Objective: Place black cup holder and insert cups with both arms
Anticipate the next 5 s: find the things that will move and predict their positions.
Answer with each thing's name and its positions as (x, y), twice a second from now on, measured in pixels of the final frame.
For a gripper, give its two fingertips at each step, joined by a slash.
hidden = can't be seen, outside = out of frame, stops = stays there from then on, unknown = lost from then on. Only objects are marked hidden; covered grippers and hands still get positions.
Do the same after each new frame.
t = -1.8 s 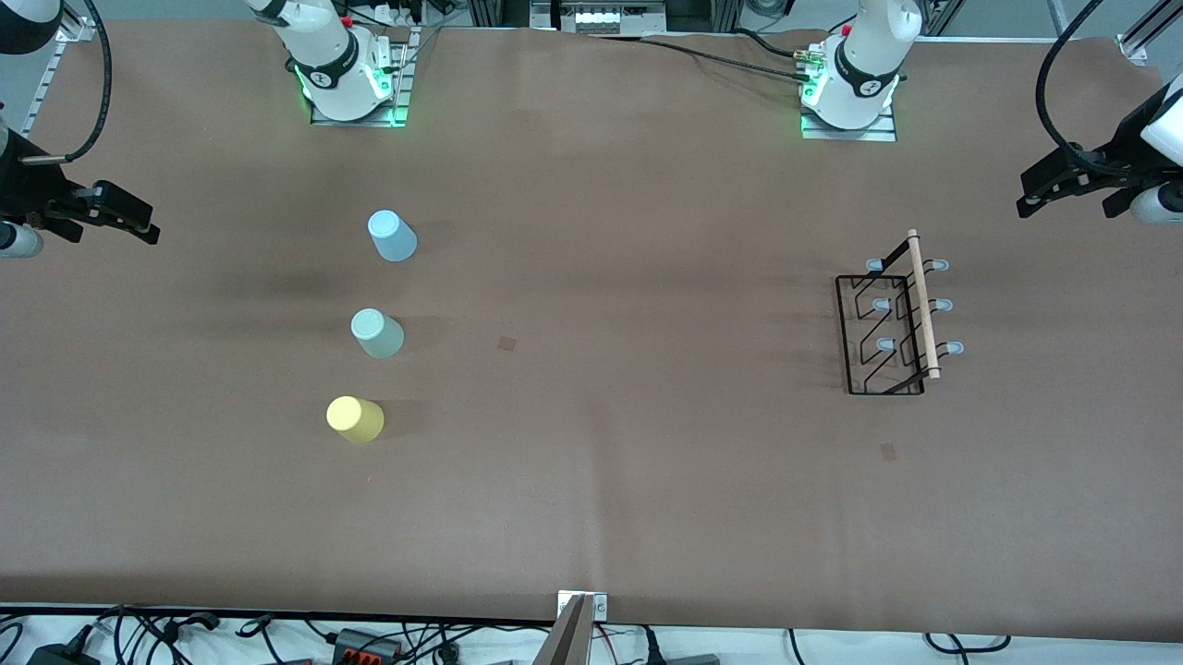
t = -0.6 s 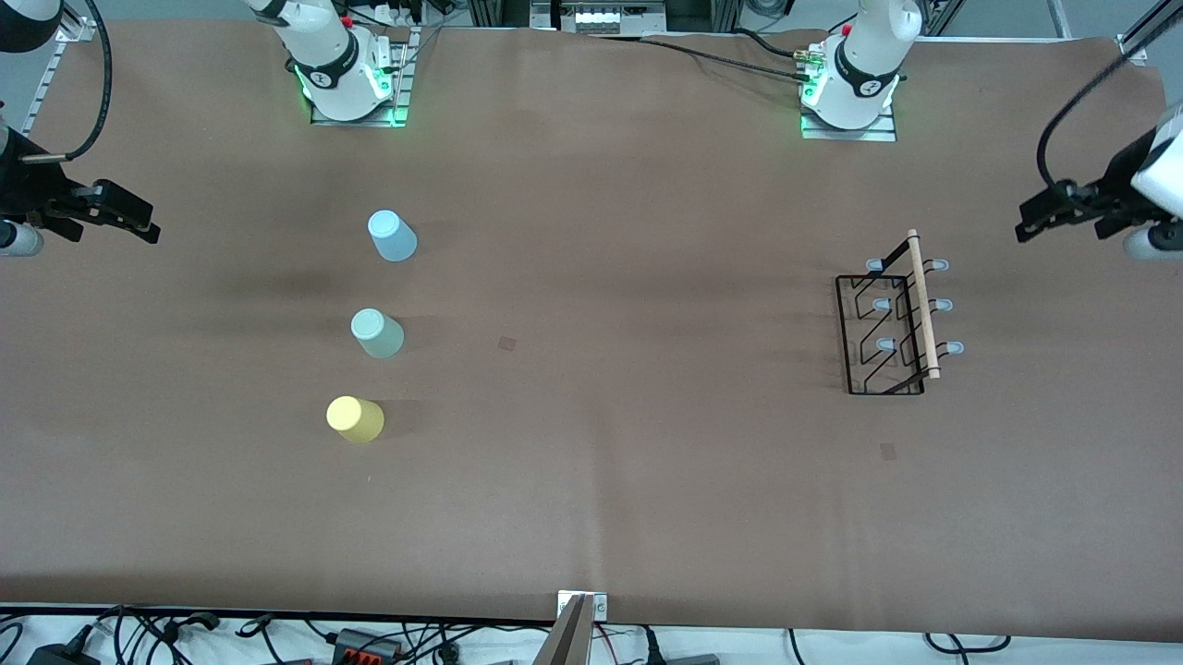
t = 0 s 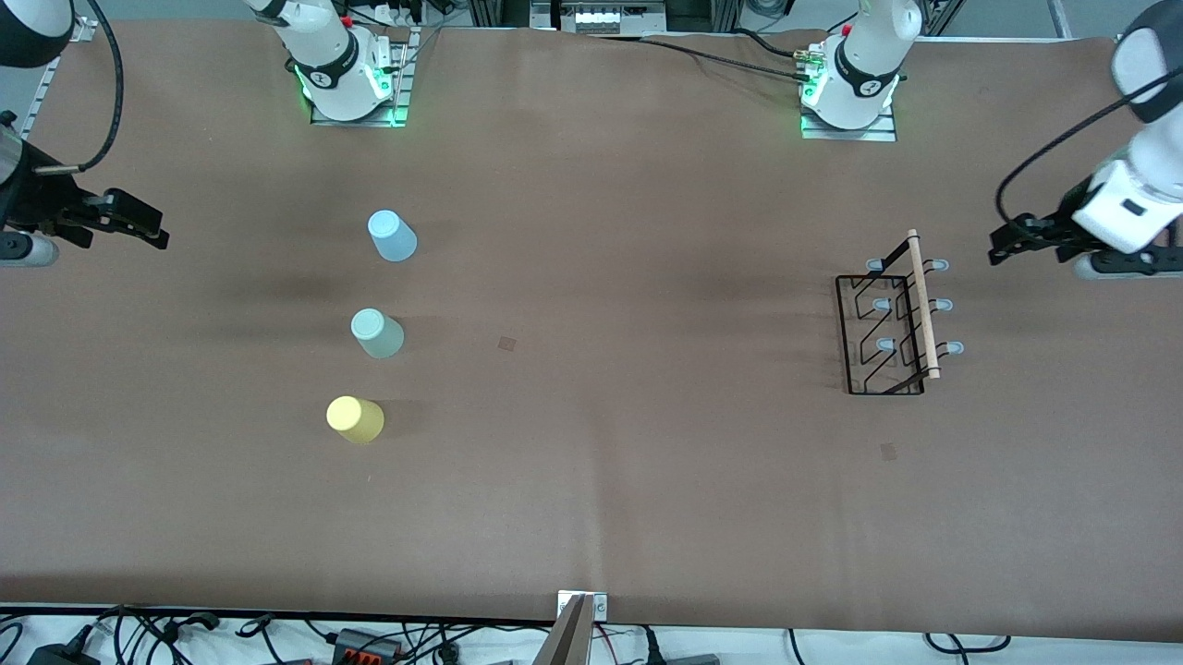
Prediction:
black wire cup holder with wooden handle: (895, 325) (895, 325) (895, 325) (895, 325) (879, 327) (830, 334) (782, 340) (704, 341) (638, 342) (610, 349) (603, 353)
robot's left gripper: (995, 260)/(1058, 257) (937, 265)/(995, 261) (901, 296)/(955, 292) (905, 300)/(949, 296) (910, 303)/(933, 301) (907, 308)/(916, 307) (834, 311)/(844, 310) (693, 331)/(702, 328) (624, 330)/(633, 329) (590, 327)/(600, 327) (596, 340)/(611, 340)
robot's right gripper: (93, 242)/(162, 243) (201, 296)/(264, 291) (269, 329)/(327, 327) (274, 333)/(331, 332) (297, 333)/(350, 333) (315, 332)/(366, 332) (334, 328)/(384, 328) (336, 322)/(385, 325) (342, 323)/(390, 327) (350, 324)/(384, 326) (333, 325)/(369, 327)

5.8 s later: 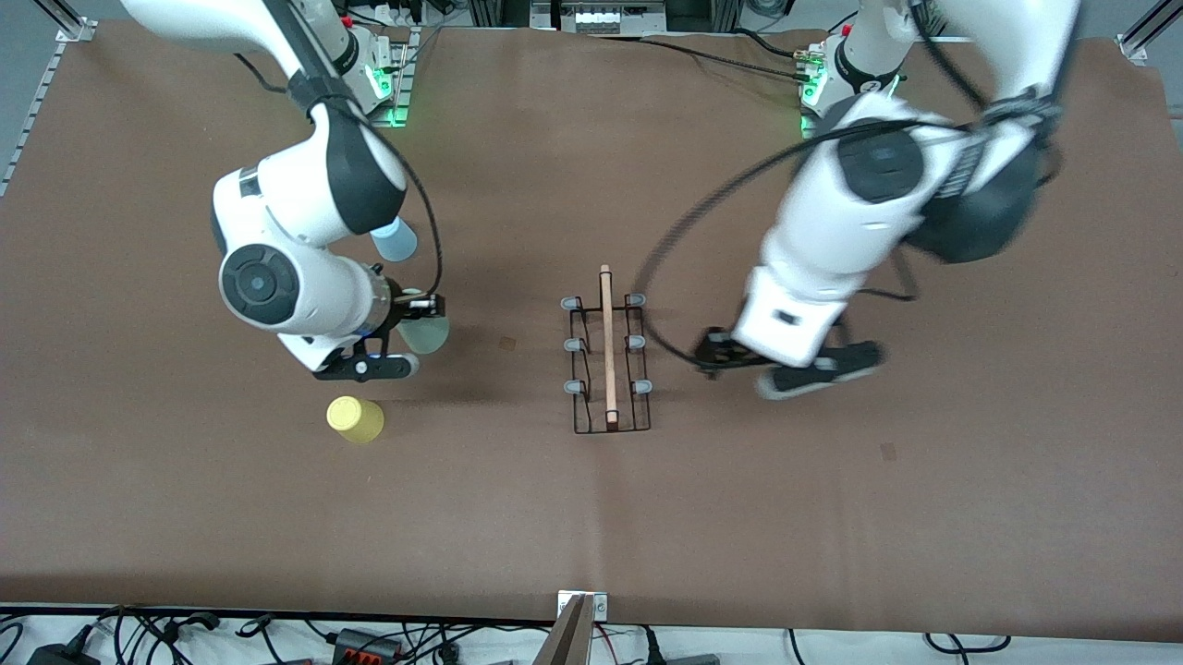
pale green cup: (423, 329) (500, 304) (551, 303) (570, 310) stops
yellow cup: (355, 419) (355, 419) (355, 419) (355, 419) (355, 419) (355, 419) (356, 419) (358, 419) (366, 422) (382, 428) (455, 409)
robot's left gripper: (711, 373)/(774, 355) (979, 353)/(1045, 321) (1053, 258)/(1135, 236) (983, 242)/(1056, 232) (974, 209)/(1047, 203) (984, 214)/(1056, 208) (1016, 208)/(1088, 205) stops
robot's right gripper: (395, 311)/(434, 310) (472, 279)/(511, 277) (528, 290)/(566, 289) (545, 288)/(582, 288) (537, 296)/(591, 299) (377, 367)/(429, 387) (307, 416)/(359, 431) (320, 419)/(370, 431) (315, 411)/(363, 421) (332, 419)/(367, 424) (421, 405)/(460, 402)

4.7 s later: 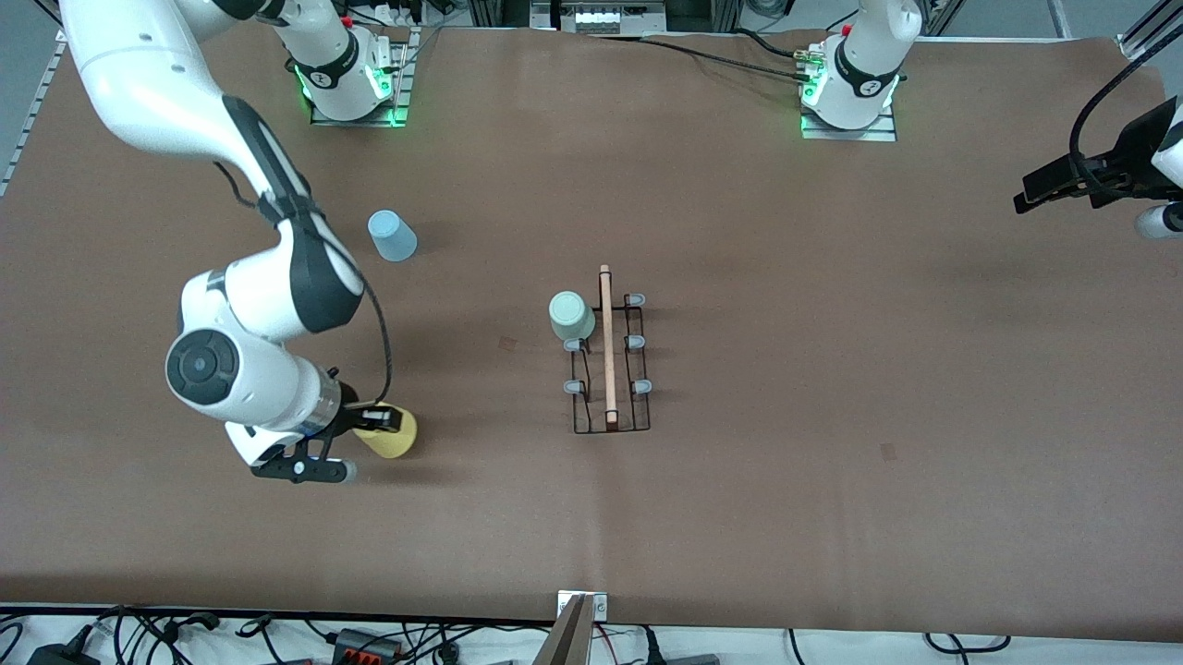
yellow cup: (386, 430) (487, 399) (559, 379) (577, 379) (578, 385) stops
robot's right gripper: (355, 423)/(392, 426) (455, 391)/(494, 386) (526, 371)/(565, 363) (545, 371)/(583, 362) (549, 377)/(586, 368) (537, 382)/(591, 369) (418, 374)/(480, 370) (318, 378)/(382, 384) (239, 381)/(303, 394) (88, 332)/(159, 342) (53, 306)/(128, 309)

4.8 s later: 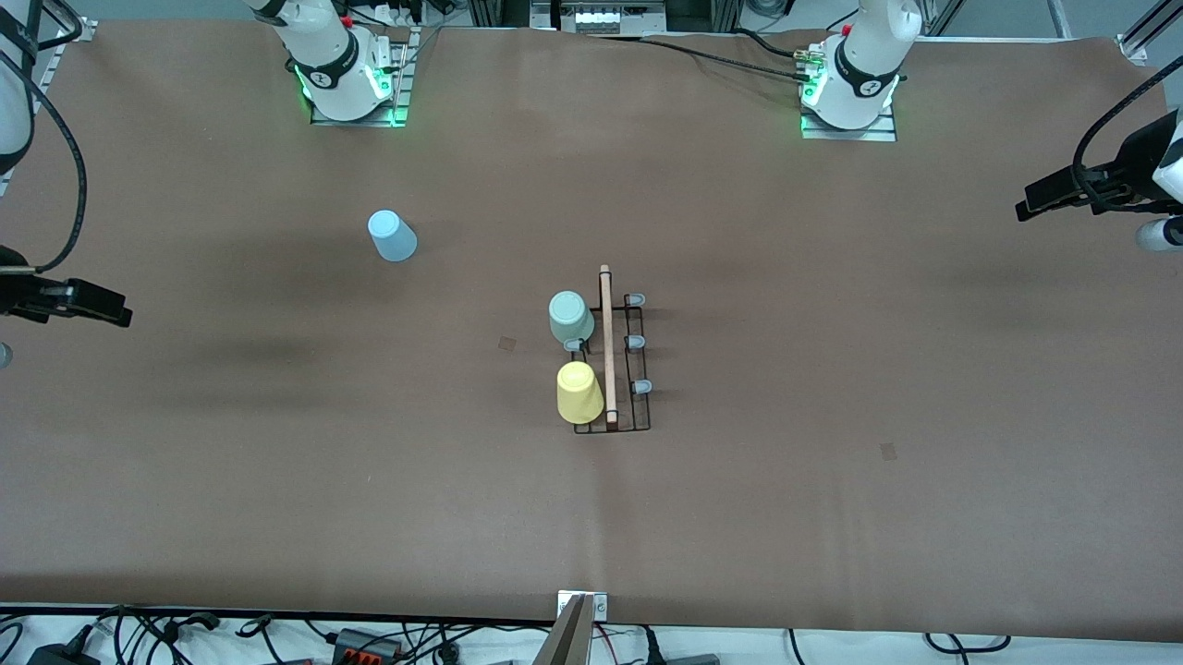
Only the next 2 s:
robot's right gripper: (52, 315)/(127, 319) (68, 301)/(142, 303) (90, 268)/(160, 270) (82, 256)/(154, 258) (79, 249)/(152, 251)

